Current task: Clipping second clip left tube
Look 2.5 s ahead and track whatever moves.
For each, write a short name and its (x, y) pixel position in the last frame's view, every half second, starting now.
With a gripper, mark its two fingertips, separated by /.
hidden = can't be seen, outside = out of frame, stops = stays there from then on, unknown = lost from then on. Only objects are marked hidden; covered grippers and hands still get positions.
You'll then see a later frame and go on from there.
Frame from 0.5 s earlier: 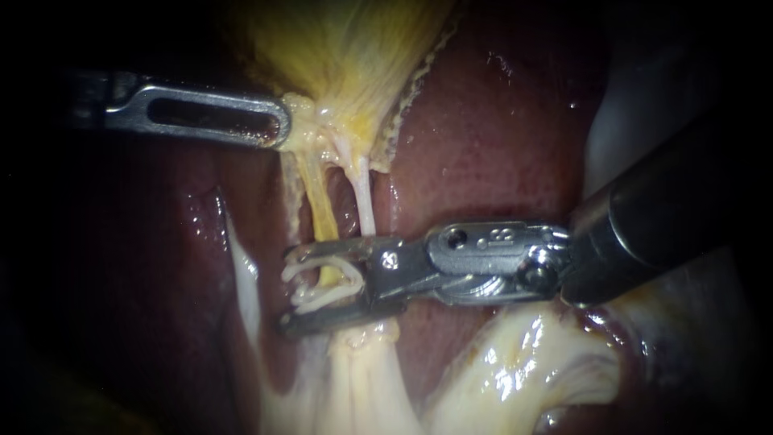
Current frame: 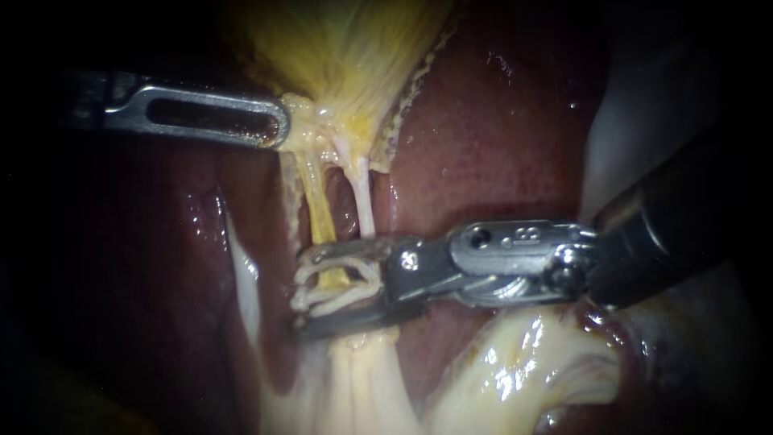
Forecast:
white surgical clip: (339, 284) (388, 280) (390, 263) (366, 260) (336, 273) (330, 286)
right gripper: (300, 259)/(295, 330) (345, 254)/(337, 327) (351, 239)/(343, 307) (328, 238)/(319, 299) (293, 253)/(289, 314) (286, 267)/(285, 331)

